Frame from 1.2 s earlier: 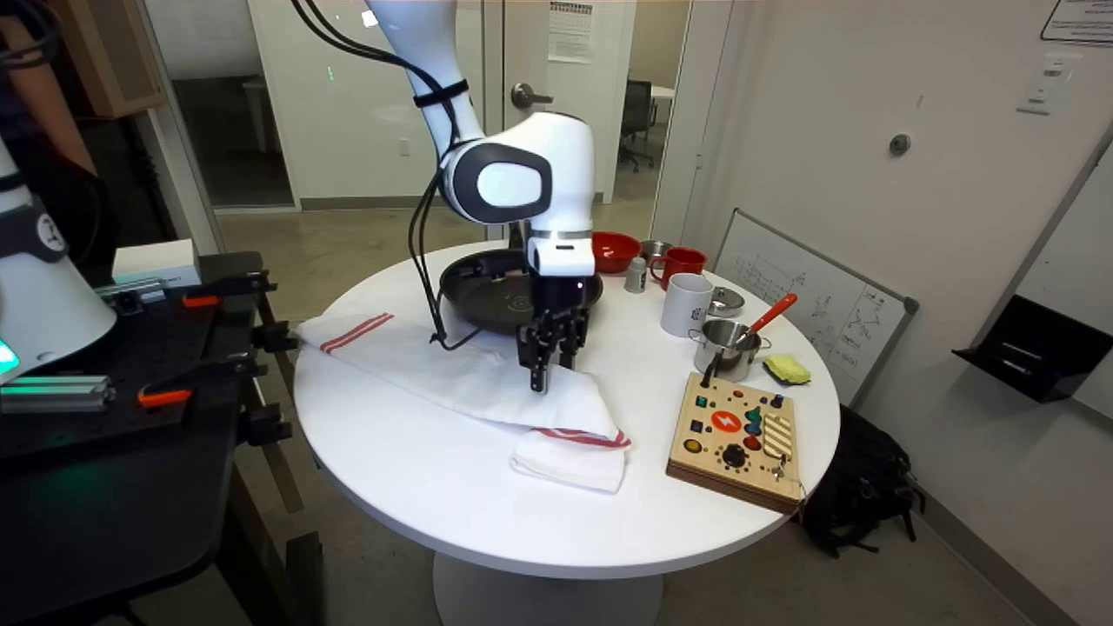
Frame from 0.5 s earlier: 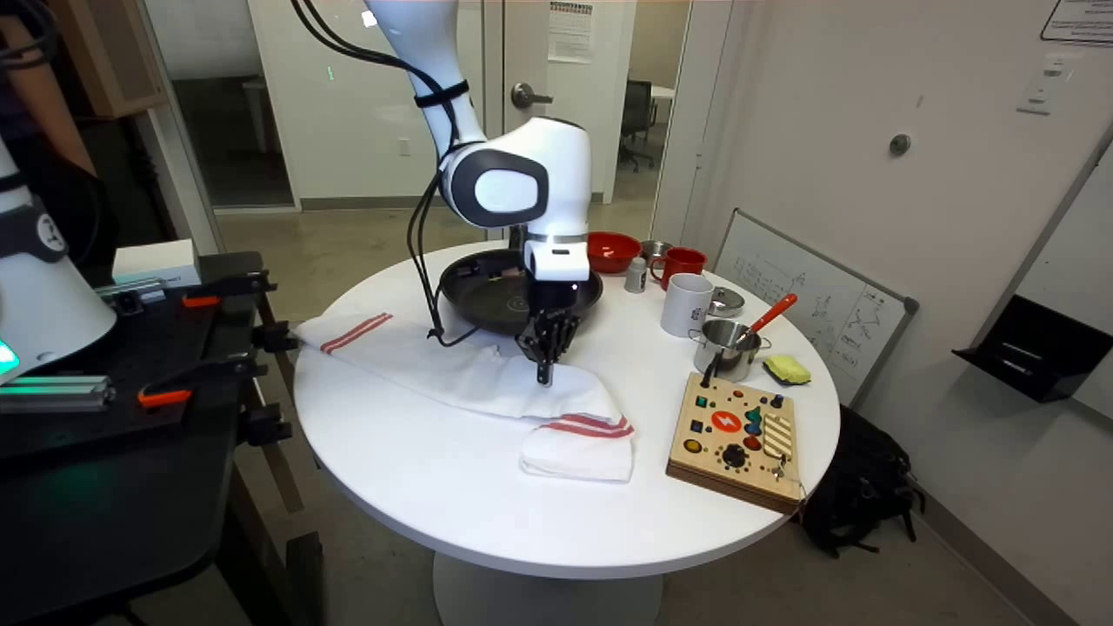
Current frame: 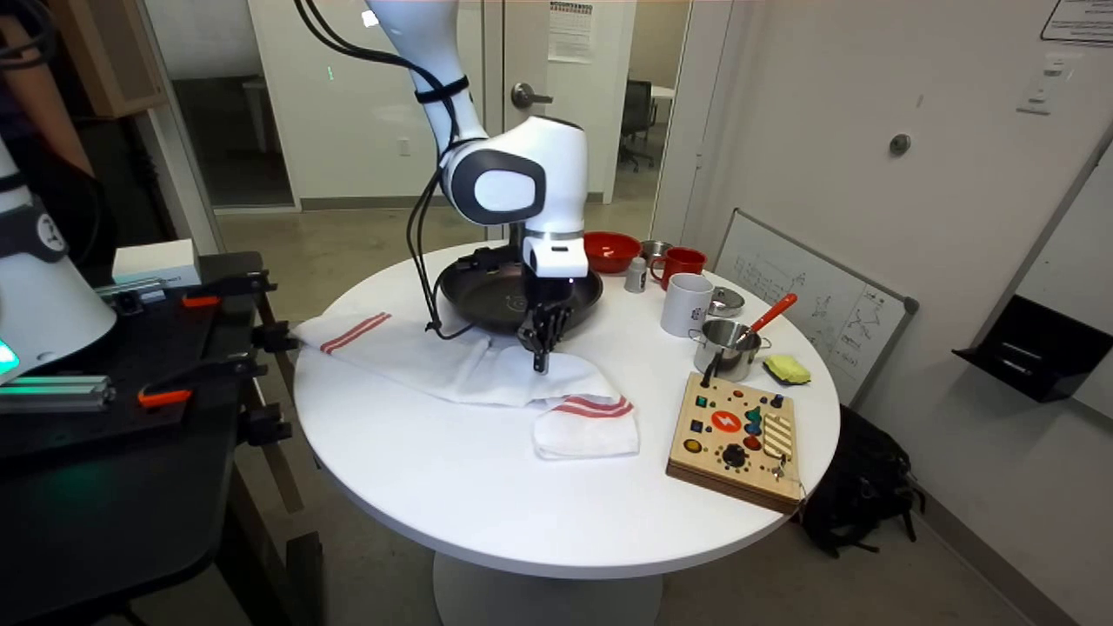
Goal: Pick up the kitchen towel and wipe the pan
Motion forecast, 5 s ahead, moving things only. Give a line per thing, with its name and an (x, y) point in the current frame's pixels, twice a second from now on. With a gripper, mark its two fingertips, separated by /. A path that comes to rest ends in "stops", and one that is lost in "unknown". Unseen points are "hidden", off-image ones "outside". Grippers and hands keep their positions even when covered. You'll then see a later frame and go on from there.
white towel with red stripes: (475, 374) (471, 369) (467, 373) (463, 379) (455, 385) stops
gripper: (543, 372)/(545, 371) (532, 366)/(533, 365) (525, 376)/(526, 375) (518, 382)/(520, 381) (486, 389)/(488, 388) (460, 394)/(473, 390) (507, 377)/(529, 359) (535, 354)/(552, 338) (535, 290)/(555, 290) (559, 262)/(587, 269) (586, 285)/(621, 284)

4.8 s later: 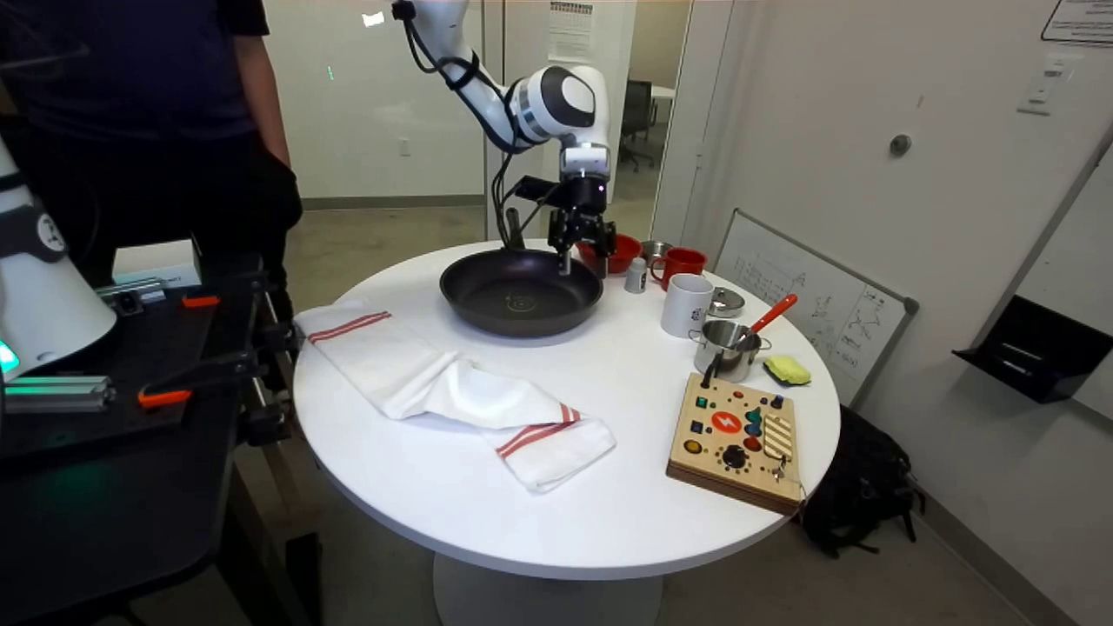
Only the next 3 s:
gripper: (569, 274)/(603, 278) (603, 305)/(640, 298) (594, 335)/(642, 326) (560, 357)/(621, 348) (557, 352)/(618, 345) (562, 340)/(623, 343) (562, 350)/(623, 366)

